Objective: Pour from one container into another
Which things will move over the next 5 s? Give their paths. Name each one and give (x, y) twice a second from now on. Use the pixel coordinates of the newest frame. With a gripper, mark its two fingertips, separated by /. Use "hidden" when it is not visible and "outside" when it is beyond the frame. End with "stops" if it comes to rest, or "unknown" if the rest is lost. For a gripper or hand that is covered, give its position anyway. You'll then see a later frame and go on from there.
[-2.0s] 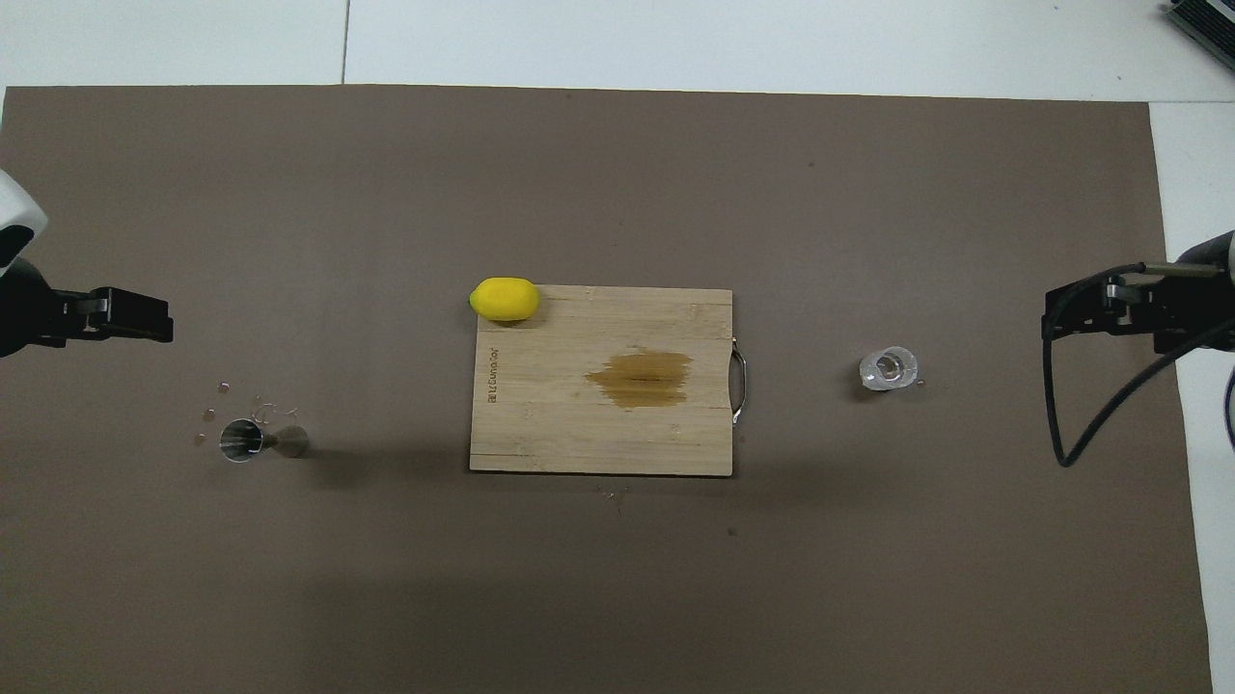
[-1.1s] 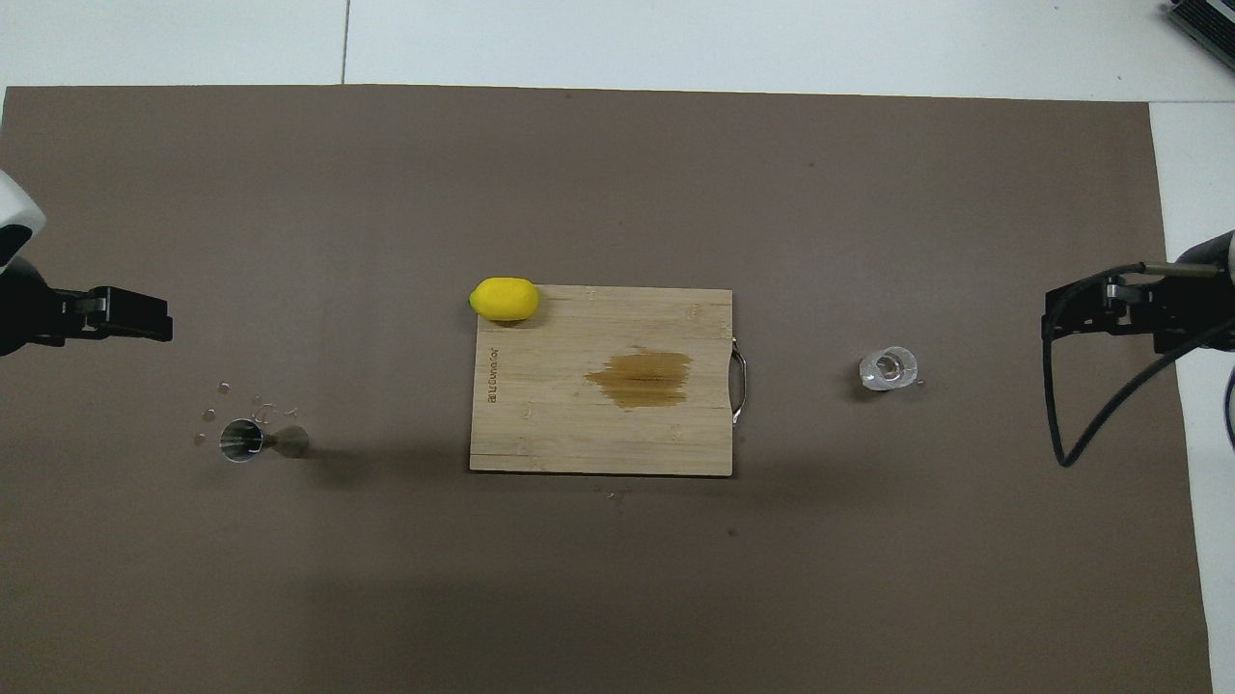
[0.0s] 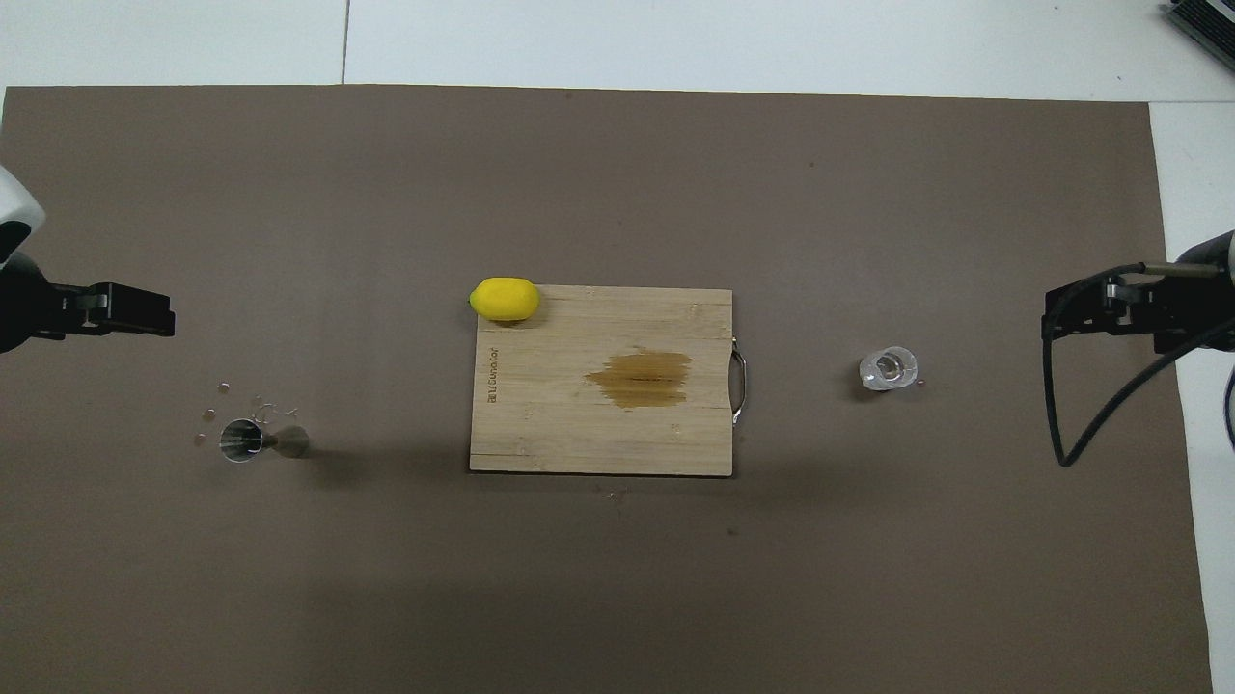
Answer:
robot's left gripper: (163, 322)/(59, 327) (164, 309)/(60, 313) (80, 330)/(1, 321) (27, 390)/outside (12, 436)/(12, 395) (85, 463)/(95, 398) (149, 490)/(165, 415) (190, 487)/(195, 412) (207, 477)/(209, 401) (233, 477)/(239, 401) (237, 478)/(244, 407)

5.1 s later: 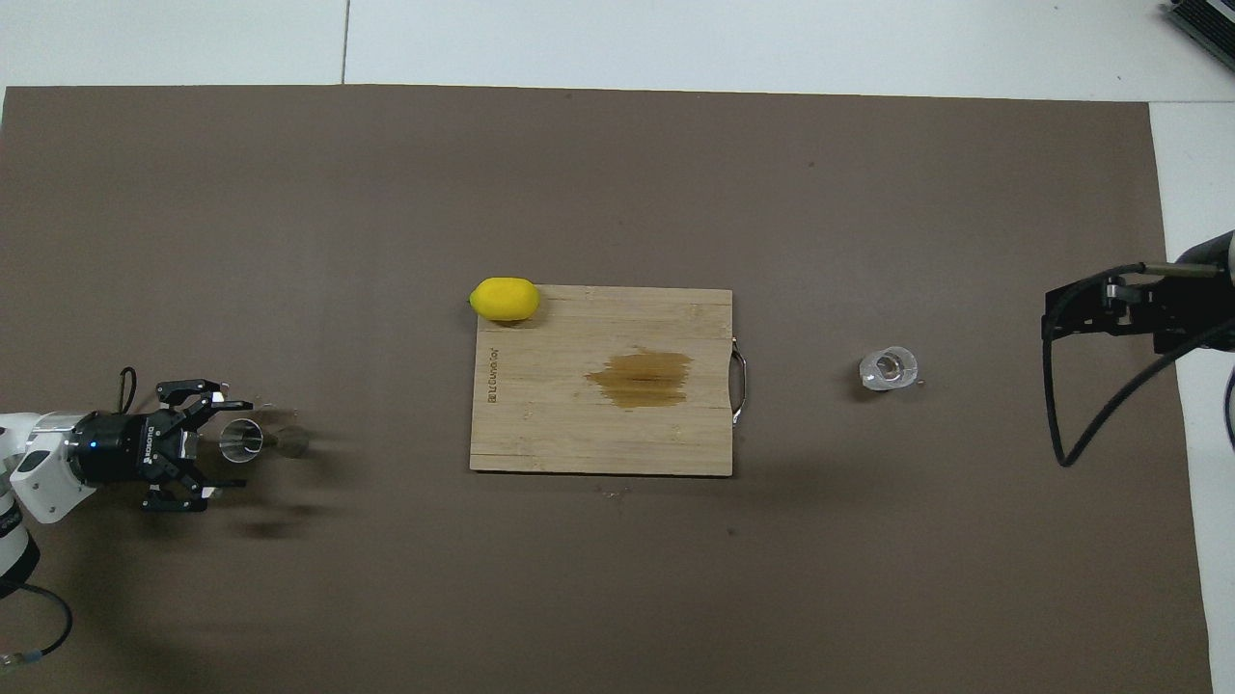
metal jigger: (260, 441) (260, 441) (260, 441) (275, 430) (306, 402) (357, 375) (426, 351) (507, 333) (584, 328) (641, 358) (645, 360)
robot's left gripper: (239, 479)/(247, 407) (248, 475)/(256, 412) (254, 464)/(259, 422) (267, 451)/(273, 409) (297, 422)/(303, 380) (357, 391)/(363, 349) (427, 361)/(432, 320) (518, 346)/(519, 305) (604, 340)/(597, 298) (667, 371)/(656, 330) (665, 371)/(653, 332)

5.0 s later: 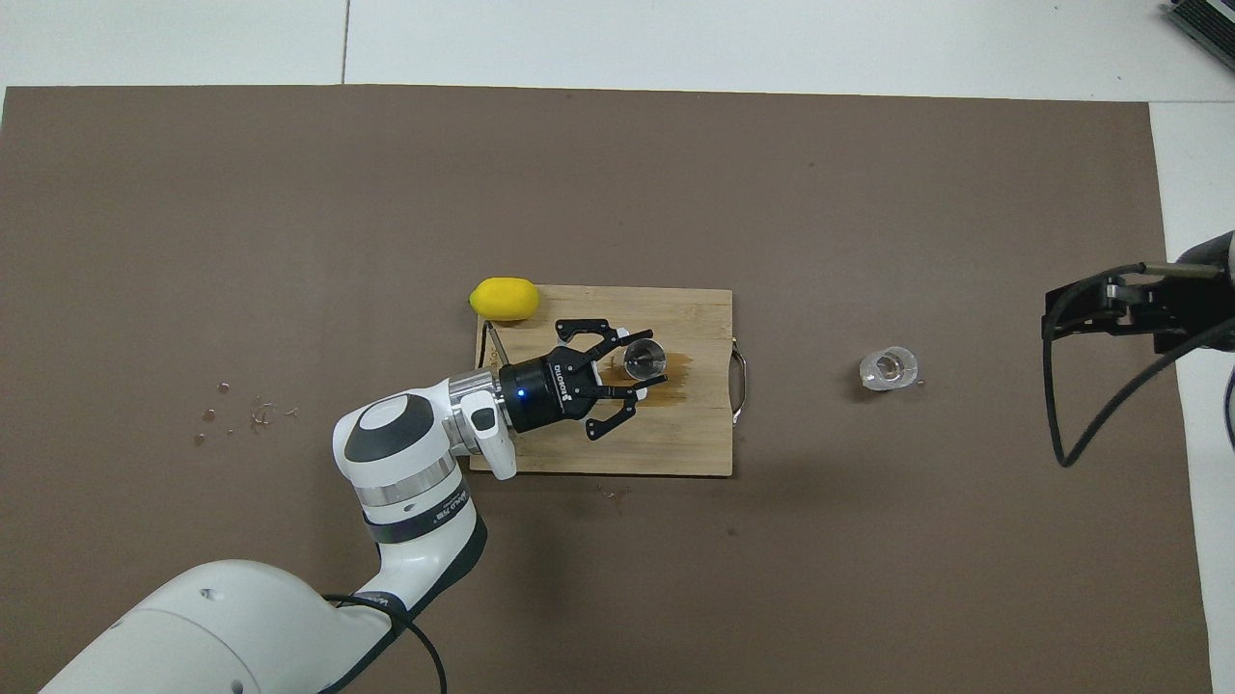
robot's left gripper: (665, 371)/(653, 332) (662, 373)/(647, 329) (623, 380)/(597, 313) (506, 393)/(487, 320) (353, 442)/(349, 364) (119, 486)/(142, 403) outside/(24, 362) (1, 421)/(14, 344) (7, 423)/outside (12, 412)/outside outside
robot's right gripper: (1156, 340)/(1050, 328) (1156, 340)/(1050, 328) (1156, 340)/(1050, 328) (1156, 340)/(1050, 328) (1158, 340)/(1051, 328) (1161, 359)/(1072, 320) (1072, 375)/(1019, 306) (966, 375)/(938, 309) (946, 388)/(930, 324) (908, 398)/(900, 337) (883, 398)/(878, 347)

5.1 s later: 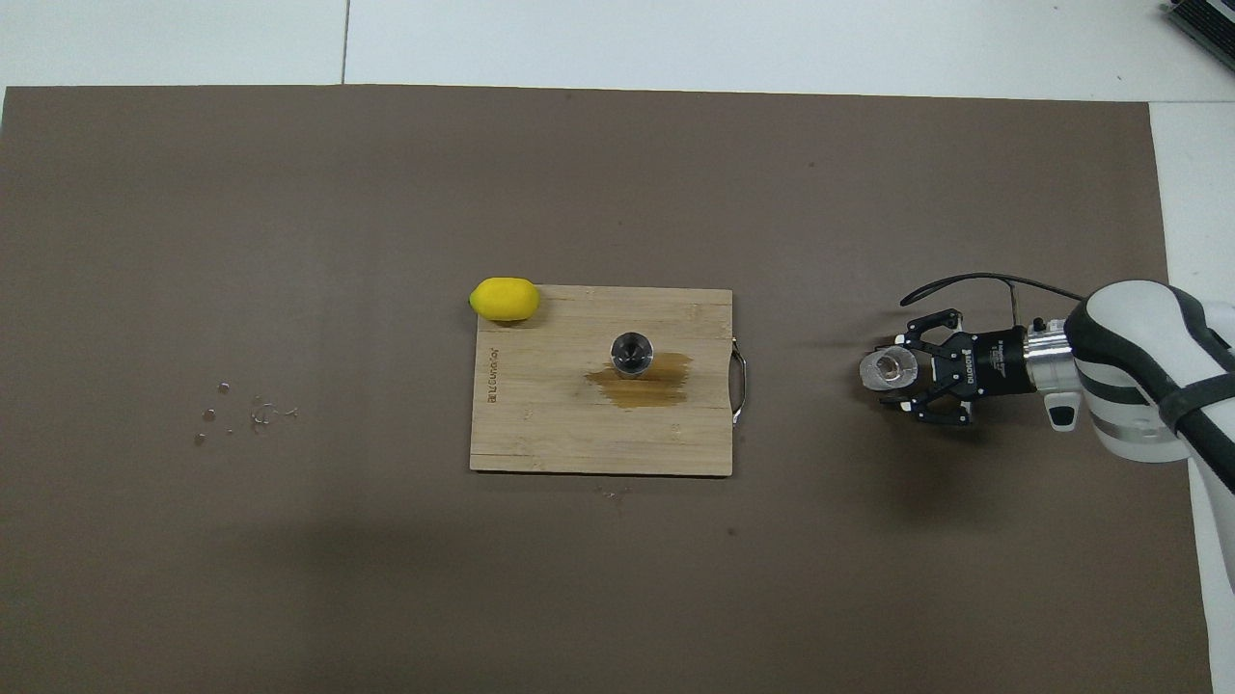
clear shot glass: (888, 368) (863, 356) (818, 331) (744, 308) (692, 313) (679, 330) (667, 347) (660, 353) hidden (662, 350) (671, 335)
robot's left gripper: outside outside (64, 310)/outside (82, 307)/outside (92, 307)/outside (122, 317)/(9, 324) (142, 327)/(32, 333) stops
robot's right gripper: (881, 397)/(877, 351) (876, 385)/(874, 350) (812, 355)/(810, 317) (745, 334)/(744, 295) (700, 337)/(696, 296) (681, 350)/(674, 310) stops

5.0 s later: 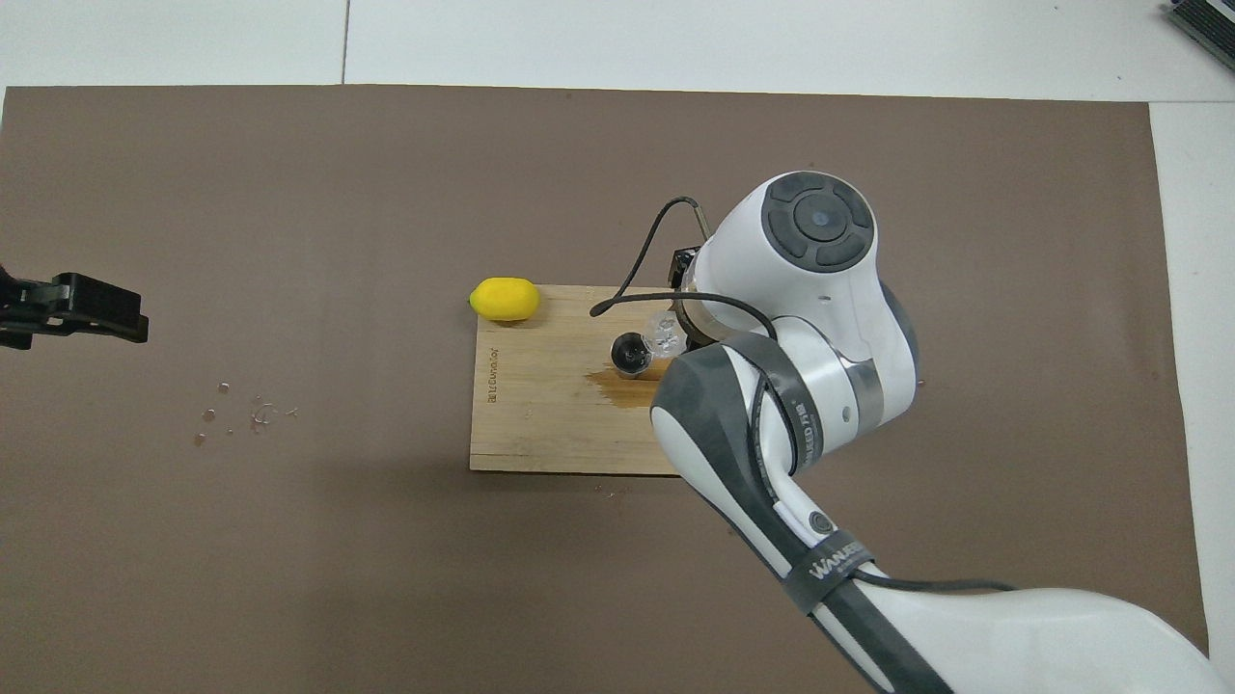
clear shot glass: (666, 335) (719, 332) (811, 334) (889, 351) (932, 363) (942, 360) stops
robot's right gripper: (688, 351)/(677, 312) (724, 353)/(715, 316) (810, 354)/(804, 317) (891, 372)/(882, 336) (927, 380)/(919, 345) (944, 394)/(933, 330) (986, 386)/(971, 318) (981, 377)/(932, 322) (983, 334)/(907, 312) (1106, 291)/(1008, 274) (1163, 309)/(1054, 303)

